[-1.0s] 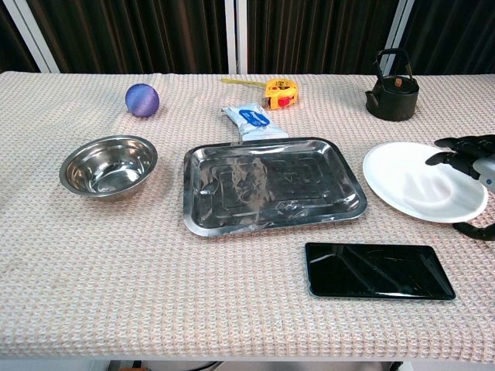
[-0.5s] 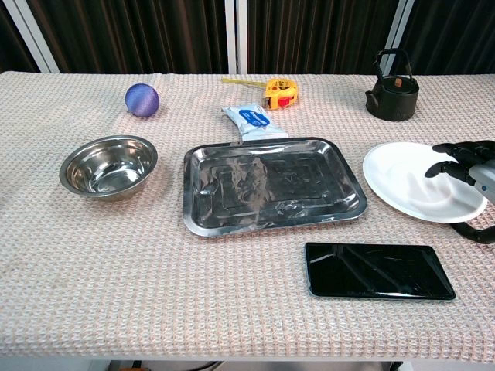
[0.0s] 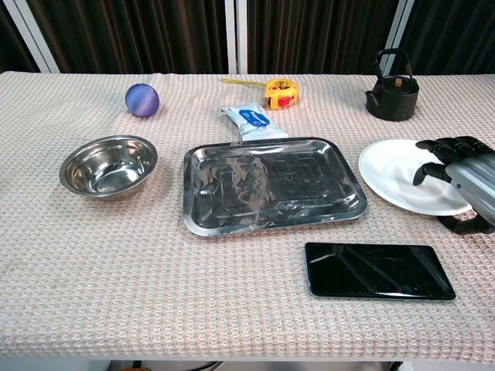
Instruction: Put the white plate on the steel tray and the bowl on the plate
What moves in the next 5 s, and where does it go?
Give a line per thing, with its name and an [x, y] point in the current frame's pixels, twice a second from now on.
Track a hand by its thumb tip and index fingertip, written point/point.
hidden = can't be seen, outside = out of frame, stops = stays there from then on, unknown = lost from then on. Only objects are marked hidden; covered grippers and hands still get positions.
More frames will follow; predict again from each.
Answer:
white plate: [418, 177] [418, 149] [358, 109] [278, 122] [257, 159] [260, 180] [268, 191] [271, 184] stops
right robot hand: [439, 215]/[416, 183] [443, 160]/[442, 149] [384, 110]/[382, 95] [302, 127]/[299, 114] [275, 179]/[272, 171] [281, 223]/[270, 193] [295, 226]/[263, 162] [313, 213]/[279, 128] [359, 189]/[322, 102] [453, 133]/[447, 22] outside

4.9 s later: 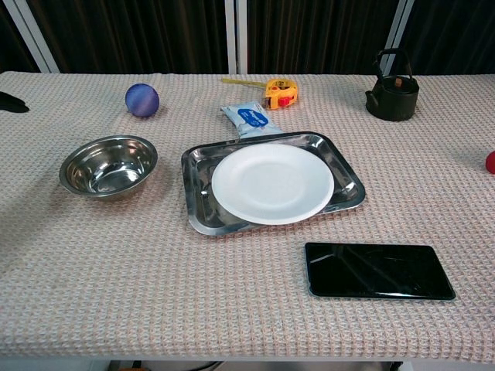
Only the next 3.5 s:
steel bowl: [109, 168] [109, 168] [109, 168] [116, 147] [215, 135] [269, 151] [277, 164] [279, 164]
left robot hand: outside [46, 208]/[101, 146] [78, 201]/[92, 181] [94, 181]/[88, 171] [184, 163]/[181, 152] [235, 173]/[239, 160] [222, 176]/[254, 153] [179, 134]/[229, 87]

